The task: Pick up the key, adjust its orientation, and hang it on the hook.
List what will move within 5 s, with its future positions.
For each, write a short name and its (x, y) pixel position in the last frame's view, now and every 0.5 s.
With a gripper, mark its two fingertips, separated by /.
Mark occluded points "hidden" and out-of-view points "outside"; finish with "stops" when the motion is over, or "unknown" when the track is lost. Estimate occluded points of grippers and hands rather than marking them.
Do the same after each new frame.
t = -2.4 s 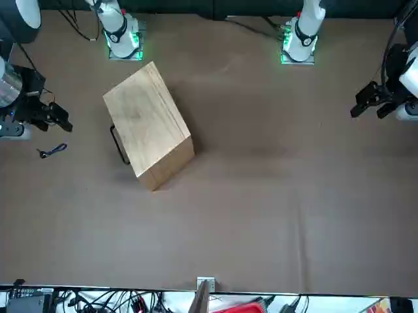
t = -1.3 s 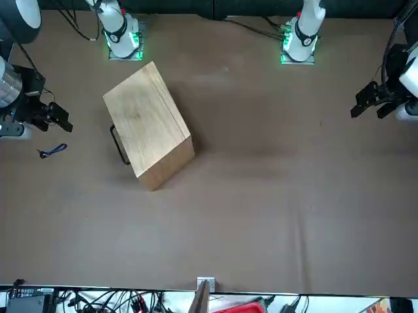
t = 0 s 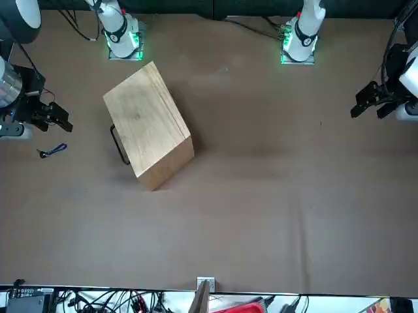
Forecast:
left gripper: (71, 129)/(46, 129) (62, 131)/(37, 128) (53, 132)/(29, 126) (39, 131)/(19, 124) (21, 130)/(8, 120) (10, 129)/(2, 111) (10, 133)/(7, 110) (21, 139)/(20, 116) (36, 146)/(35, 124) (49, 151)/(48, 130) (56, 155)/(55, 135)

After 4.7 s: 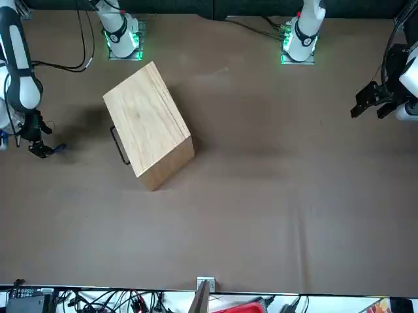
key with blue cord loop: (52, 151) (52, 151) (52, 151) (52, 151) (52, 151) (52, 151) (52, 151) (52, 151) (48, 150) (43, 153) (46, 155)
left gripper: (52, 153)/(51, 132) (59, 156)/(57, 137) (61, 158)/(59, 139) (63, 159)/(61, 140) (64, 158)/(62, 140) (64, 155)/(62, 143) (63, 152)/(63, 146) (63, 150)/(63, 147) (57, 147)/(57, 145) stops

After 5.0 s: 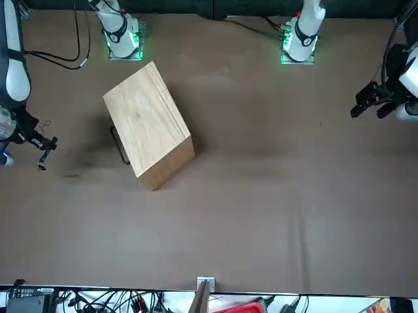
key with blue cord loop: (46, 155) (55, 164) (64, 174) (78, 184) (94, 187) (107, 190) (115, 189) (122, 187) (125, 185) (128, 184) (131, 183)
left gripper: (56, 147)/(55, 145) (61, 153)/(60, 150) (68, 159)/(66, 157) (77, 169)/(75, 167) (89, 174)/(88, 172) (100, 179)/(99, 176) (106, 180)/(106, 177) (112, 179)/(112, 177) (114, 179)/(115, 176) (117, 178)/(118, 175) (120, 177)/(120, 175)

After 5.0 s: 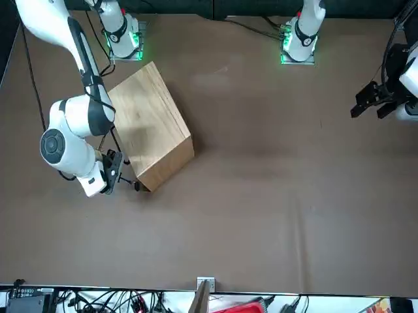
key with blue cord loop: (131, 183) (132, 182) (133, 181) (133, 181) (133, 180) (133, 180) (134, 180) (138, 183) stops
left gripper: (120, 177)/(120, 175) (121, 177)/(121, 174) (121, 176)/(122, 173) (121, 175)/(122, 173) (121, 175)/(122, 172) (122, 174)/(122, 171) (122, 175)/(123, 171) (119, 180)/(126, 165) (113, 184)/(122, 162) (103, 185)/(114, 162) (94, 186)/(105, 162)

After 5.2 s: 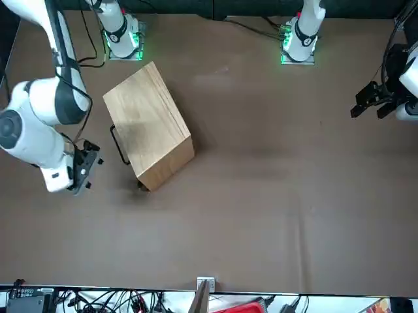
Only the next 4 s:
left gripper: (89, 186)/(101, 162) (74, 174)/(92, 156) (63, 158)/(85, 150) (56, 146)/(80, 142) (49, 133)/(74, 133) (42, 126)/(68, 126) (38, 123)/(64, 123) stops

